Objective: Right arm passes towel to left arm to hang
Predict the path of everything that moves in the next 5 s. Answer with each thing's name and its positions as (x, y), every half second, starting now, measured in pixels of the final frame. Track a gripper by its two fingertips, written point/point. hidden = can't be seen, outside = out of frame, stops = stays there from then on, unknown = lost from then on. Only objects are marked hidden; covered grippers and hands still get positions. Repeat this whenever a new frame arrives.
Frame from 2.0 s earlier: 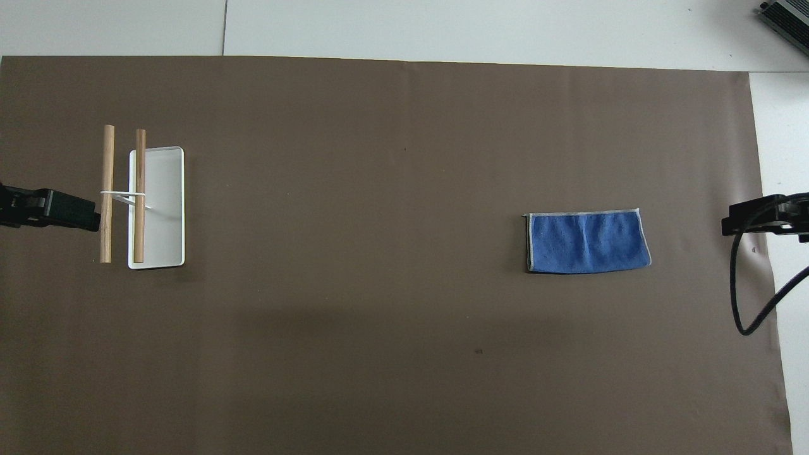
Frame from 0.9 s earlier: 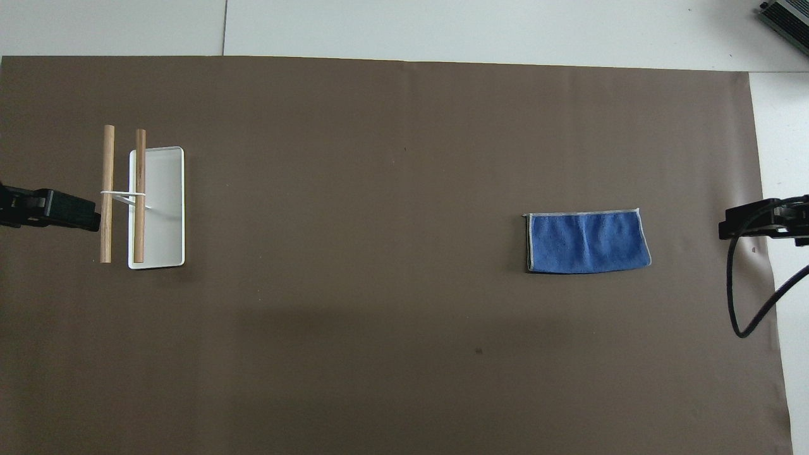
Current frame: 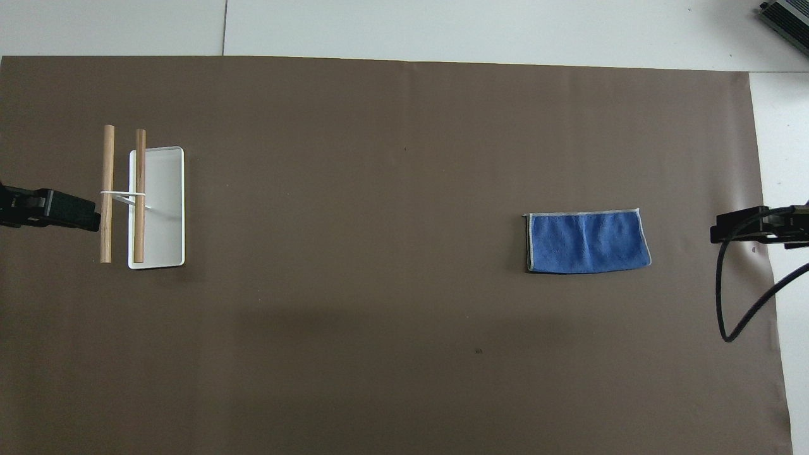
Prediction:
blue towel: (588, 241) (588, 241) (588, 241) (588, 241) (588, 241) (588, 241) (583, 238) (546, 226) (485, 201) (421, 186) (377, 180)
robot's left gripper: (93, 221)/(19, 219) (93, 221)/(19, 219) (93, 221)/(19, 219) (93, 221)/(19, 219) (93, 221)/(19, 219) (93, 221)/(19, 219) (93, 221)/(19, 219) (93, 221)/(19, 219) (96, 223)/(23, 220) (144, 210)/(76, 214) (228, 191)/(183, 228)
robot's right gripper: (786, 241)/(717, 235) (722, 227)/(661, 226) (645, 217)/(597, 220) (618, 224)/(575, 228) (611, 230)/(570, 233) (609, 233)/(569, 236) (590, 232)/(580, 233) (557, 218)/(554, 219) (510, 189)/(507, 189) (435, 181)/(433, 180) (399, 171)/(398, 169)

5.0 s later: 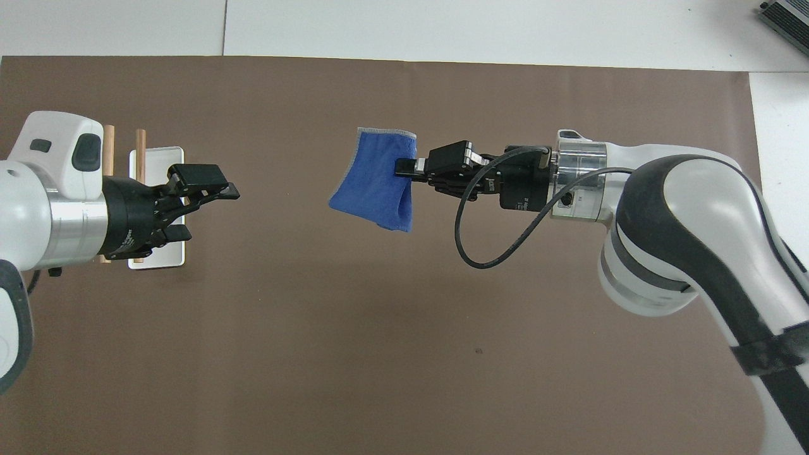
blue towel: (375, 179) (353, 188) (354, 188) (355, 190) (356, 188) (356, 180) (299, 189) (267, 169) (175, 158) (126, 155) (116, 161)
robot's left gripper: (232, 190)/(188, 229) (284, 163)/(270, 225) (298, 156)/(309, 223) (314, 163)/(328, 215) (315, 177)/(316, 179) (310, 174)/(311, 176) (297, 164)/(298, 167) (224, 138)/(226, 140) (128, 125)/(130, 127) (60, 137)/(62, 139) (23, 144)/(25, 145)
robot's right gripper: (398, 171)/(397, 168) (376, 179)/(374, 177) (376, 179)/(375, 177) (378, 181)/(376, 178) (379, 182)/(377, 180) (381, 178)/(380, 176) (407, 182)/(390, 166) (489, 175)/(448, 172) (573, 166)/(522, 173) (651, 161)/(592, 169) (766, 184)/(695, 183)

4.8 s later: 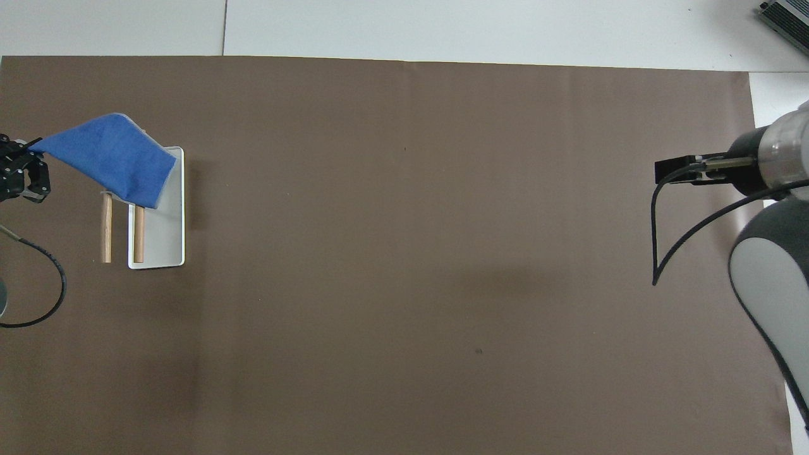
blue towel: (116, 158) (116, 166) (115, 172) (118, 174) (136, 173) stops
robot's left gripper: (38, 142)/(40, 143) (22, 153)/(25, 154) (34, 176)/(36, 178) (22, 175)/(43, 188) outside/(26, 202) (33, 134)/(70, 183) (103, 125)/(109, 179) (173, 170)/(135, 205) (156, 181)/(93, 186) (118, 169)/(45, 160) (99, 209)/(25, 195)
robot's right gripper: (728, 173)/(661, 175) (766, 203)/(697, 197) (742, 205)/(674, 202) (753, 216)/(685, 211) (754, 217)/(686, 209) (756, 217)/(687, 209) (762, 218)/(693, 209) (761, 218)/(692, 209) (762, 216)/(693, 212) (770, 220)/(701, 215) (771, 220)/(701, 215)

